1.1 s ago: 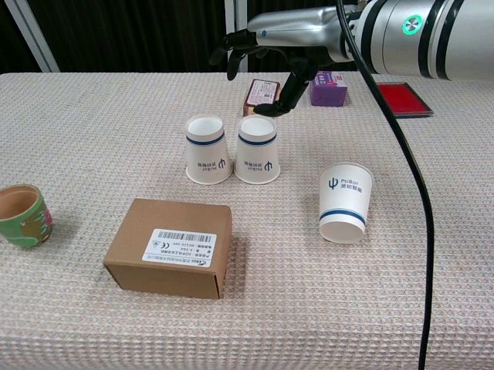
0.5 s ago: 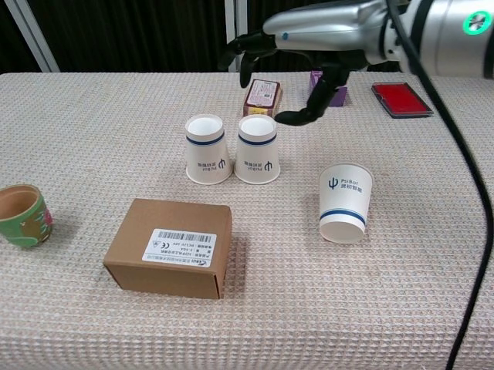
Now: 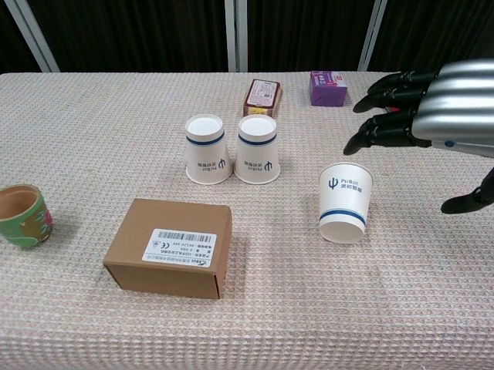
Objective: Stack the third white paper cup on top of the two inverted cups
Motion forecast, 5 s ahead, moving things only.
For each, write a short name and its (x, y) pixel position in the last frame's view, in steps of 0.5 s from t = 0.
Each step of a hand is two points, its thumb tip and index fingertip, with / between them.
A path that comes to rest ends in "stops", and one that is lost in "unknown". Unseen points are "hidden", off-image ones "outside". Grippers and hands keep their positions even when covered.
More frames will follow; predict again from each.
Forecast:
white paper cup with blue stripe: (345, 203) (345, 203) (345, 203) (345, 193) (325, 128) (281, 58) (233, 70) (219, 82) (222, 92) (227, 96) (228, 96)
silver and black robot hand: (443, 208)/(346, 152) (421, 214)/(332, 183) (393, 224)/(317, 203) (369, 222)/(316, 195) (338, 158)/(309, 109) (283, 54)/(284, 25) (224, 58)/(234, 37) (209, 70)/(220, 49) (211, 81)/(222, 60) (218, 84)/(228, 62) (221, 84)/(229, 61)

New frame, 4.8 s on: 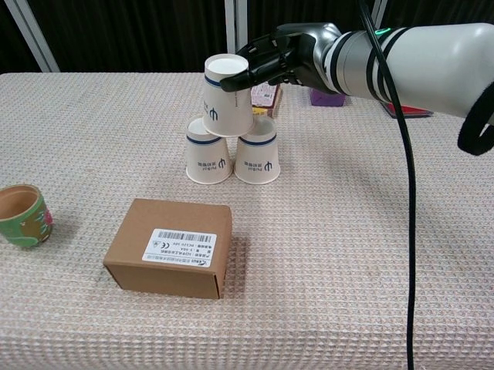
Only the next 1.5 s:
silver and black robot hand: (221, 84)/(230, 62) (222, 84)/(227, 59) (245, 53)/(259, 12) outside

